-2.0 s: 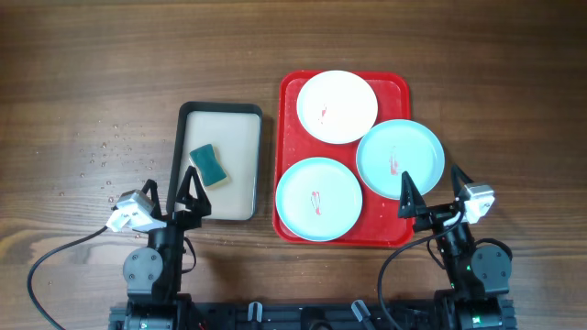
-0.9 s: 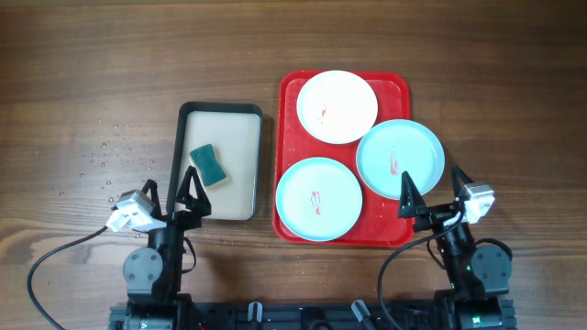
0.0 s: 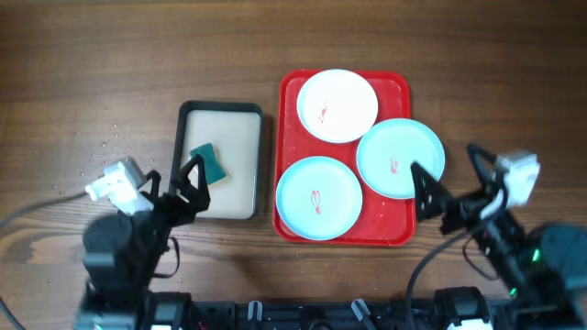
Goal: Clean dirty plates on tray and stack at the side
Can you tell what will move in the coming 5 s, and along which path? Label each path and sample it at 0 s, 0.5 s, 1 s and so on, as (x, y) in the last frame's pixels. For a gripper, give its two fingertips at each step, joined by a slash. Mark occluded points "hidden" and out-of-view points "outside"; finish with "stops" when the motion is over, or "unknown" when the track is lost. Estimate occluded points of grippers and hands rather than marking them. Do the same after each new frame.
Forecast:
green and yellow sponge: (209, 166) (209, 169) (208, 171) (208, 174) (219, 165) (221, 164) (233, 154) (274, 167) (301, 182) (311, 176) (293, 179)
light blue plate: (318, 199) (318, 199) (318, 199) (318, 199) (318, 199) (318, 199) (318, 195) (315, 181) stops
robot's left gripper: (159, 170)/(199, 157) (182, 171)/(213, 151) (218, 180)/(218, 180) (196, 168)/(214, 159) (207, 168)/(230, 158) (222, 169)/(222, 169) (229, 146)/(229, 146) (304, 155)/(304, 155) (282, 178)/(282, 178) (332, 181)/(332, 181) (278, 176)/(278, 176)
robot's right gripper: (414, 161)/(466, 144) (380, 144)/(409, 151) (357, 168)/(385, 172) (358, 168)/(387, 172) (364, 178)/(395, 182) (357, 200)/(380, 202) (355, 196)/(358, 196) (354, 189)/(354, 189) stops

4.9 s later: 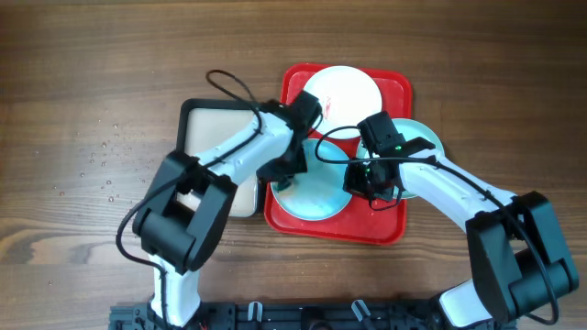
green and yellow sponge: (284, 180) (328, 178) (297, 175) (250, 168) (212, 167) (210, 161) stops
light blue plate: (312, 180) (317, 173) (313, 178) (317, 171) (331, 155) (330, 145) (324, 141) (324, 141) (421, 105) (499, 156) (502, 155)
robot's left gripper: (280, 179)/(280, 179) (334, 173)/(334, 173) (290, 183)/(290, 183) (243, 146)/(244, 146) (199, 156)/(220, 145) (184, 149)/(224, 126) stops
robot's right gripper: (351, 190)/(351, 190) (354, 189)/(354, 189) (350, 191)/(351, 191) (350, 188)/(351, 188) (368, 151)/(369, 151) (356, 136)/(356, 136) (345, 127)/(345, 127) (345, 127)/(345, 127) (466, 117)/(467, 118) (522, 165)/(528, 175) (442, 143)/(465, 150)

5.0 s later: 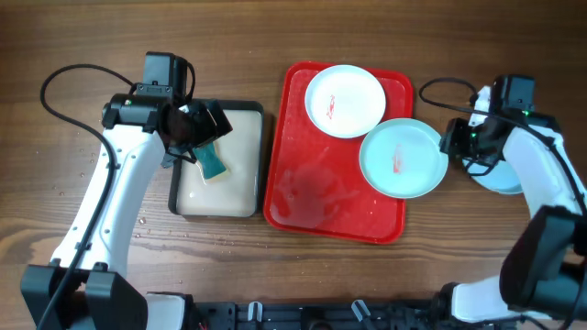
green and yellow sponge: (210, 161) (210, 161) (210, 161) hidden (216, 171) (230, 165) (250, 149) (282, 170) (323, 175) (340, 179) (323, 167)
mint green plate: (404, 158) (381, 166) (332, 190) (332, 190) (332, 190) (332, 190) (332, 189) (330, 184) (330, 178) stops
robot's left gripper: (184, 149)/(224, 126) (184, 149)/(224, 126) (196, 158)/(233, 136) (216, 187)/(220, 185) (215, 161)/(215, 161) (226, 175)/(228, 174) (269, 146)/(269, 146) (339, 186)/(339, 186) (314, 169)/(314, 169) (312, 189)/(312, 189) (349, 173)/(350, 173)
robot's right gripper: (442, 143)/(465, 150) (422, 164)/(422, 164) (373, 169)/(381, 170) (374, 156)/(384, 156) (374, 157)/(384, 157) (379, 164)/(392, 165) (370, 181)/(381, 182) (370, 182)/(370, 182) stops

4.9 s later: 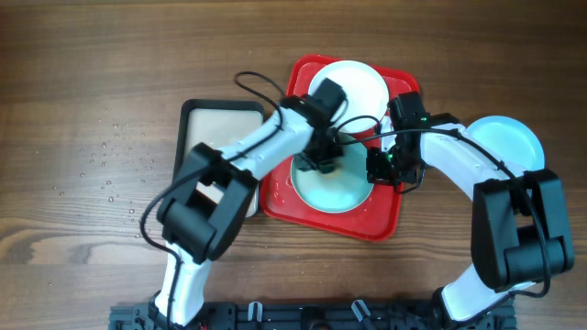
green and yellow sponge: (327, 162) (304, 186) (252, 166) (217, 154) stops
mint green plate: (332, 173) (328, 178) (341, 170) (347, 162) (339, 153) (338, 146) (342, 137) (401, 127) (496, 131) (499, 142) (502, 153)
robot's left gripper: (328, 165)/(328, 165) (302, 186)/(302, 186) (240, 135)/(240, 135) (204, 150)/(231, 139) (190, 151)/(234, 132) stops
robot's right gripper: (370, 180)/(371, 180) (367, 181)/(367, 181) (366, 176)/(367, 176) (398, 154)/(398, 154) (380, 140)/(380, 140) (367, 136)/(368, 136) (361, 132)/(362, 132) (398, 131)/(399, 131) (542, 179)/(544, 184) (381, 82)/(401, 82) (380, 120)/(380, 120)

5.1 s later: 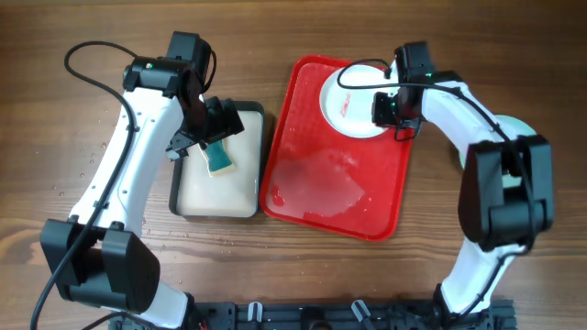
green and yellow sponge: (217, 156) (217, 156) (217, 156) (217, 156) (217, 157) (217, 161) (217, 165) (229, 167) (288, 171) (334, 173) (327, 169)
white plate: (359, 101) (349, 100) (341, 98) (338, 143) (336, 170) (336, 170) (336, 170) (336, 169) (335, 167) (333, 165) (332, 162)
robot's left gripper: (190, 151)/(235, 132) (190, 151)/(235, 133) (190, 151)/(235, 132) (191, 151)/(235, 132) (193, 148)/(224, 132) (214, 174)/(225, 168) (211, 153)/(211, 153) (214, 168)/(218, 167) (271, 137)/(271, 137) (341, 175)/(341, 175) (319, 152)/(319, 152)
robot's right gripper: (377, 117)/(385, 118) (388, 117)/(389, 117) (378, 105)/(390, 105) (392, 148)/(392, 148) (381, 148)/(392, 148) (383, 145)/(398, 145) (384, 145)/(398, 145) (384, 148)/(398, 148) (378, 160)/(393, 162) (370, 164)/(370, 165) (368, 164)/(369, 165)

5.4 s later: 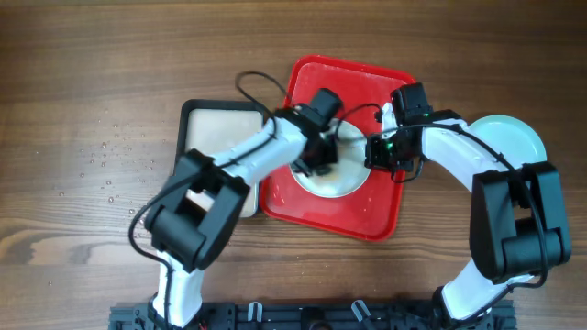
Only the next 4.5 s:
green and yellow sponge: (322, 166) (327, 138) (340, 143) (281, 143) (226, 161) (205, 173) stops
white plate: (330, 159) (330, 155) (329, 160) (329, 159) (337, 149) (353, 135) (360, 125) (360, 123) (358, 128) (356, 134)
robot's left gripper: (324, 165)/(324, 165) (328, 135)/(328, 135) (341, 144)/(341, 144) (288, 157)/(288, 157) (193, 164)/(197, 162) (198, 160)/(225, 144) (192, 158)/(230, 137) stops
robot's right gripper: (368, 164)/(369, 165) (368, 165)/(368, 165) (368, 165)/(369, 165) (367, 165)/(368, 165) (381, 149)/(381, 149) (384, 128)/(384, 128) (384, 116)/(384, 116) (386, 114)/(386, 114) (379, 114)/(379, 114) (383, 109)/(383, 109)

